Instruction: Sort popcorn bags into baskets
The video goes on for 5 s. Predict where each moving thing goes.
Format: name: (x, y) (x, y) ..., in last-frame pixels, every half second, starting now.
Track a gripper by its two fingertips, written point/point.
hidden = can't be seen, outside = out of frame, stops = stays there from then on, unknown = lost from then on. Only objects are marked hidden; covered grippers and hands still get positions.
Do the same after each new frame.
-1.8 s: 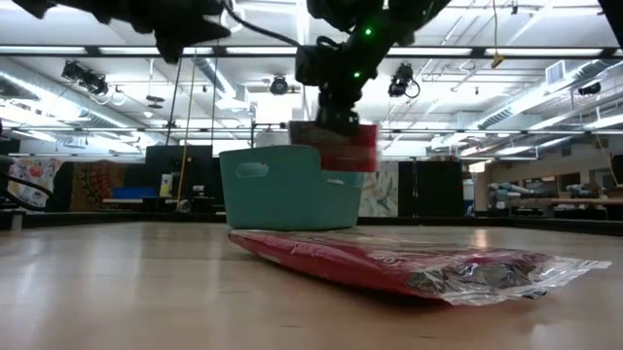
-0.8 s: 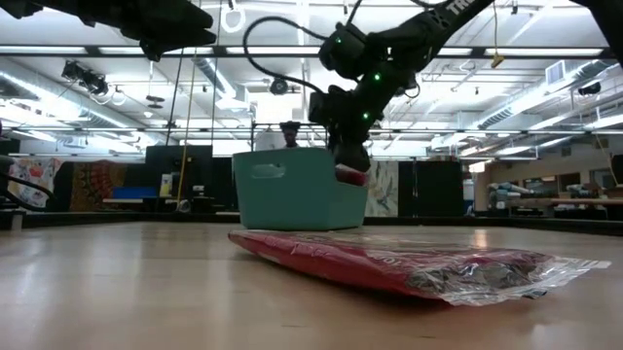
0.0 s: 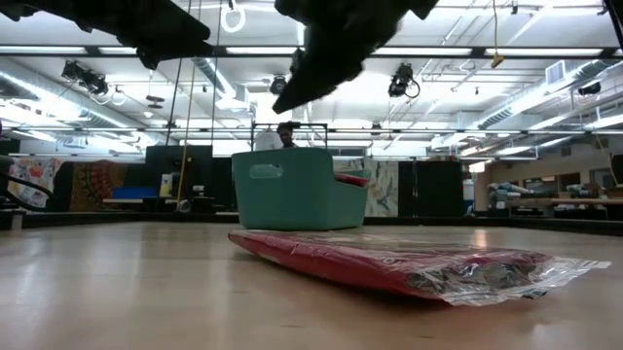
red popcorn bag: (414, 266) (414, 266) (431, 250) (447, 235) (451, 231) (451, 231) (425, 194) (392, 147) (362, 114) (343, 137) (325, 160)
robot's right gripper: (278, 106)/(276, 109) (320, 164)/(313, 167) (405, 243)/(403, 242) (430, 193)/(429, 192) (427, 205)/(426, 193) (446, 244)/(447, 226) (452, 238)/(452, 237) (432, 186)/(432, 185) (373, 113)/(373, 111) (329, 141)/(328, 140) (340, 158)/(338, 154)

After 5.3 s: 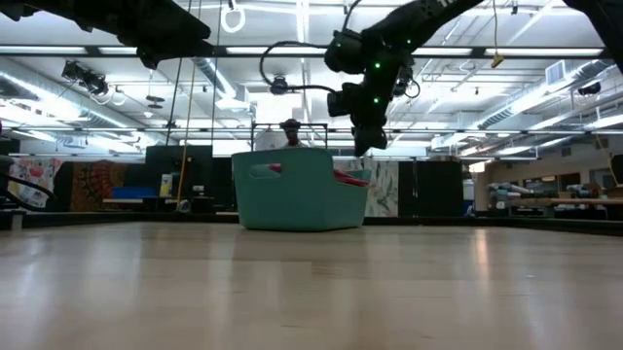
robot's left gripper: (214, 48)/(212, 33) (211, 49)/(209, 35) (185, 58)/(185, 44) (164, 57)/(160, 40) (161, 71)/(159, 56) (165, 75)/(164, 60) stops
robot's right gripper: (355, 156)/(355, 153) (387, 165)/(387, 161) (431, 161)/(431, 157) (442, 111)/(442, 113) (463, 114)/(463, 115) (468, 111)/(468, 112) (470, 139)/(470, 140) stops

